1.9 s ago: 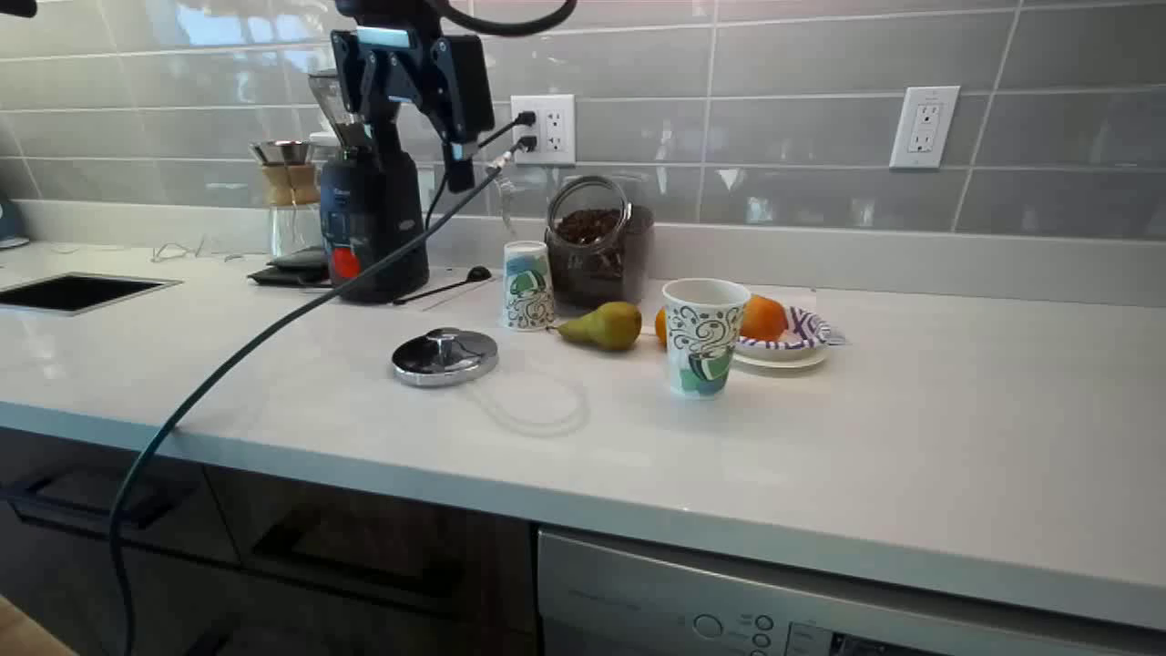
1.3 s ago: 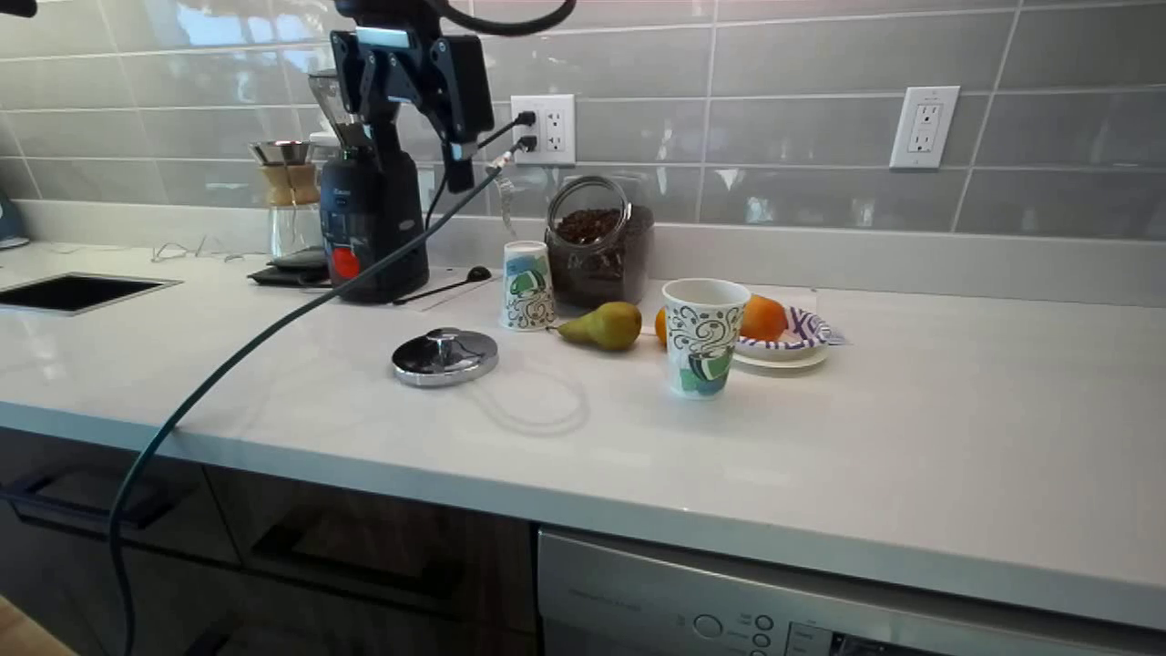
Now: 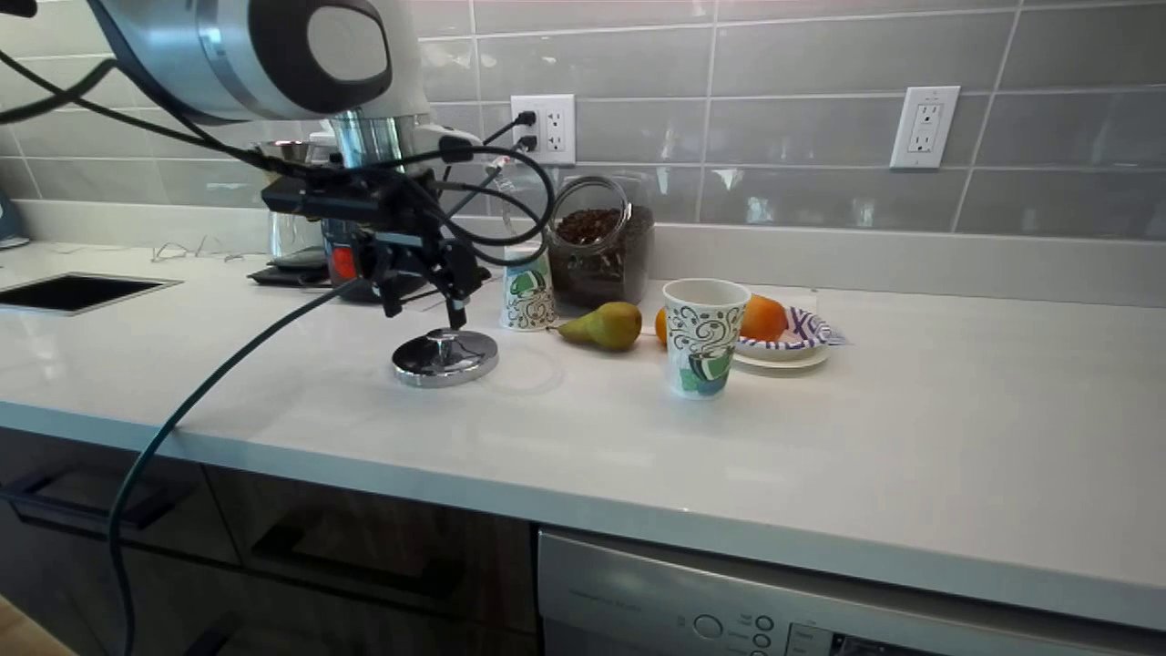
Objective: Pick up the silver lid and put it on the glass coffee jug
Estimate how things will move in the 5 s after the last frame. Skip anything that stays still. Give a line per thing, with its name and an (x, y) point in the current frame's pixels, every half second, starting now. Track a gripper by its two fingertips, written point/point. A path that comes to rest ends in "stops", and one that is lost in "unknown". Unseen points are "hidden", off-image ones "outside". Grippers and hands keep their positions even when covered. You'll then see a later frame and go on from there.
silver lid: (444, 357) (444, 357) (444, 357) (444, 357) (443, 357) (441, 357) (442, 349) (456, 297) (507, 190) (539, 162) (548, 165)
gripper: (458, 324)/(399, 314) (460, 327)/(402, 317) (465, 321)/(408, 311) (468, 334)/(421, 325) (464, 345)/(431, 338) (460, 351)/(418, 342) (457, 342)/(430, 337) (468, 291)/(441, 288) (517, 188)/(490, 181) (551, 156)/(524, 150) (546, 157)/(520, 151)

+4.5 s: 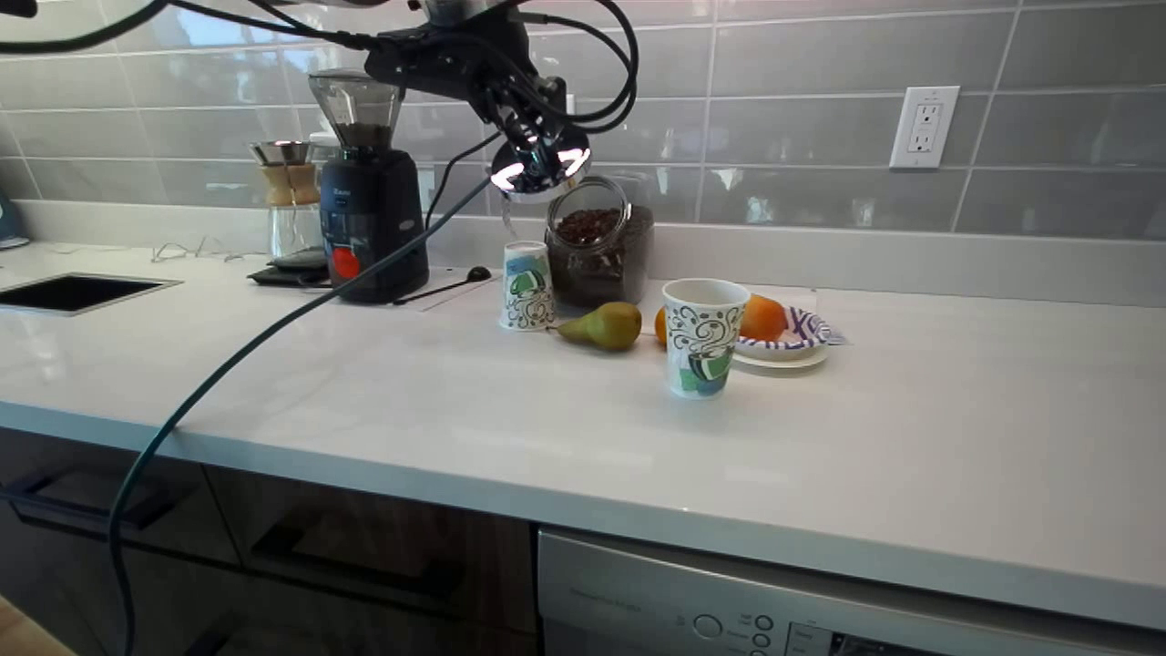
silver lid: (541, 160) (549, 166) (556, 171) (563, 177) (568, 183) (574, 189) (578, 196) (583, 203) stops
gripper: (551, 156)/(524, 150) (547, 157)/(521, 152) (566, 164)/(539, 160) (578, 171)/(551, 168) (583, 173)/(556, 171) (583, 181)/(556, 180) (594, 189)/(566, 189) (597, 196)/(569, 196) stops

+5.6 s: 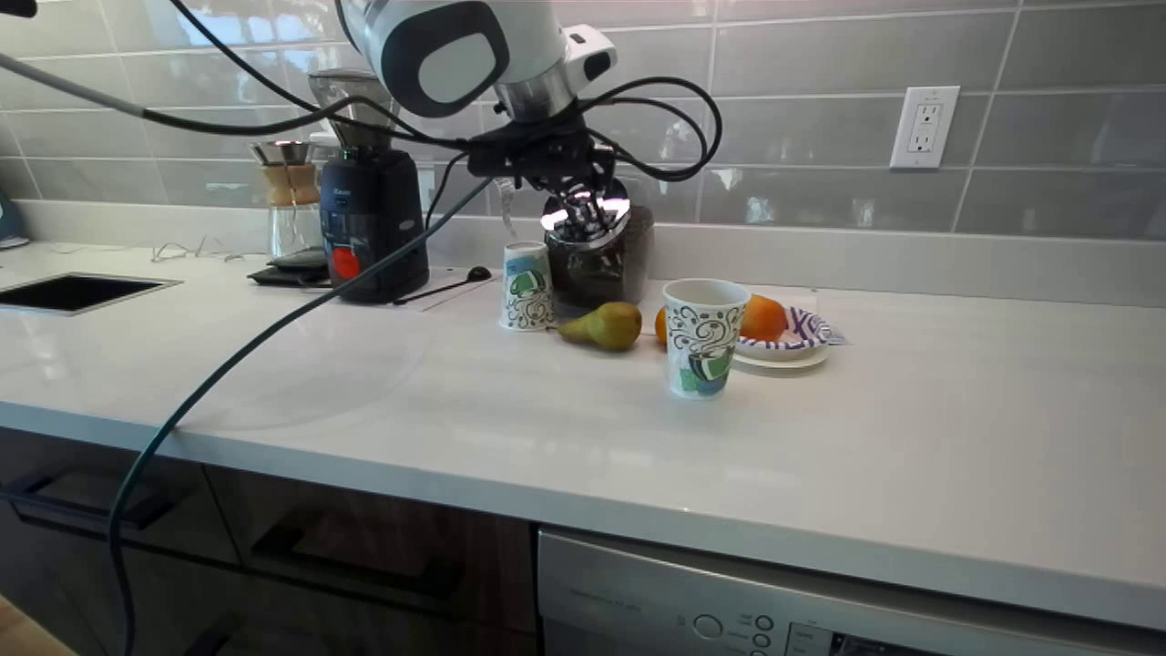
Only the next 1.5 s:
gripper: (597, 206)/(569, 205) (596, 209)/(568, 210) (617, 204)/(562, 205) (635, 238)/(573, 232)

